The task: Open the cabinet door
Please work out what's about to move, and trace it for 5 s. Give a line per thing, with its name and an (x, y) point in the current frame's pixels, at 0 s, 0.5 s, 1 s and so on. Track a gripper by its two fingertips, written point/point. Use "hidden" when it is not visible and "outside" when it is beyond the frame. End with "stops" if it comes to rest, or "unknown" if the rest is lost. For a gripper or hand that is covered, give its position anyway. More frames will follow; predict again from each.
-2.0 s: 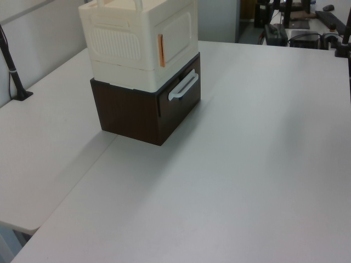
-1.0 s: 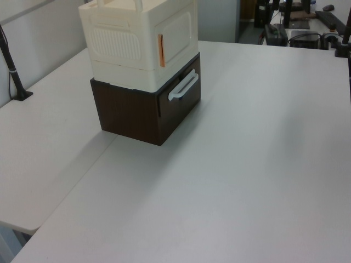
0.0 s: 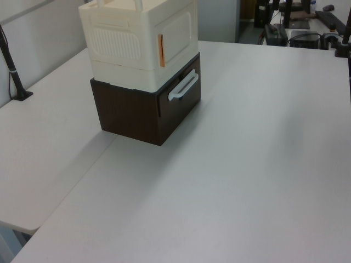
gripper: (275, 12)/(263, 19) (275, 12)/(263, 19) (274, 12)/(263, 19) (274, 12)/(263, 19) (274, 12)/(263, 19) (274, 12)/(263, 19) (274, 12)/(263, 19) (274, 12)/(263, 19) (274, 12)/(263, 19) (271, 16)/(260, 24) (269, 22)/(258, 30)

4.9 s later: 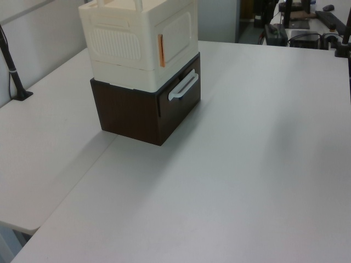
cream cabinet door with copper handle: (175, 37) (175, 37) (175, 37) (175, 37) (175, 37) (175, 37) (175, 37) (176, 38) (183, 40) (191, 40) (188, 40)
gripper: (269, 21)/(259, 28) (252, 34)/(244, 43) (216, 40)/(209, 50) (188, 37)/(176, 46) (172, 42)/(158, 52) (163, 47)/(155, 53) (160, 48)/(157, 50) (164, 49)/(161, 51) (181, 52)/(178, 54) (218, 52)/(215, 56) (248, 37)/(241, 45)

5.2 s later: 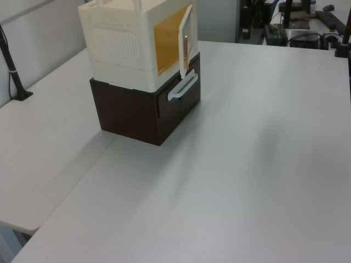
cream cabinet door with copper handle: (186, 40) (187, 40) (189, 40) (191, 40) (193, 40) (194, 40) (199, 39) (211, 37) (221, 32) (229, 25) (230, 27)
gripper: (256, 31)/(246, 41) (263, 24)/(252, 34) (268, 23)/(258, 33) (257, 25)/(247, 32) (225, 10)/(209, 9) (207, 21)/(186, 17) (212, 26)/(191, 27) (231, 31)/(214, 38) (250, 19)/(236, 27) (257, 8)/(243, 15) outside

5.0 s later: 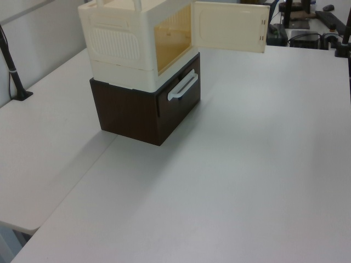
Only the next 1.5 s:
gripper: outside outside (255, 21)/(243, 27) (261, 24)/(252, 32)

